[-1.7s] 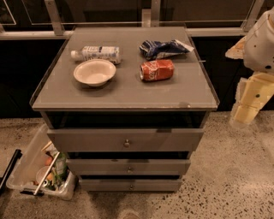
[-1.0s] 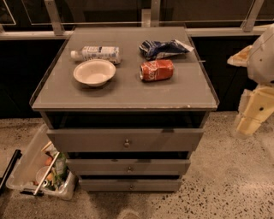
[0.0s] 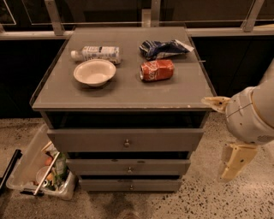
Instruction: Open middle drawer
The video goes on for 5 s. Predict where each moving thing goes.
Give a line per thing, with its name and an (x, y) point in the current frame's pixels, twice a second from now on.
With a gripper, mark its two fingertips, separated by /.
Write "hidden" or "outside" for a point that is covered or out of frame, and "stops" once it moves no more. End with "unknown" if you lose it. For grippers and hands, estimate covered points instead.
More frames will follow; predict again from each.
robot gripper: (202, 101)/(223, 180) (199, 105)/(220, 183) (191, 114)/(211, 187) (182, 124)/(202, 191) (182, 131)/(198, 193) (181, 131)/(197, 193) (177, 139)/(191, 198) (173, 148)/(183, 204) (172, 151)/(179, 206) (170, 152)/(177, 206) (169, 154)/(174, 205)

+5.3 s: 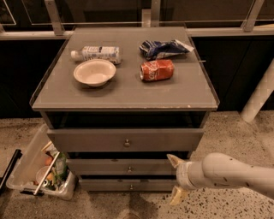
gray drawer with metal knob: (128, 164) (128, 164) (128, 164) (128, 164) (128, 164) (128, 164) (128, 164) (128, 165) (128, 167) (127, 169) (127, 170)
robot gripper: (167, 155)/(171, 204) (165, 155)/(168, 203) (162, 155)/(166, 201) (160, 153)/(162, 197) (160, 152)/(161, 193) (161, 152)/(162, 191) (162, 152)/(163, 191) (160, 155)/(160, 186) (160, 159)/(160, 183) (160, 164)/(159, 181) (160, 166)/(159, 180)

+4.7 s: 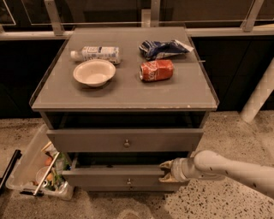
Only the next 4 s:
gray drawer with metal knob: (127, 170) (127, 170) (127, 170) (127, 171) (126, 176) (126, 182) (125, 187) stops
robot gripper: (160, 166)/(159, 180) (160, 166)/(159, 180) (160, 166)/(159, 180) (164, 166)/(167, 200) (168, 178)/(171, 208) (171, 193)/(173, 211) (174, 205)/(176, 215) (174, 203)/(177, 216) (176, 198)/(182, 217)

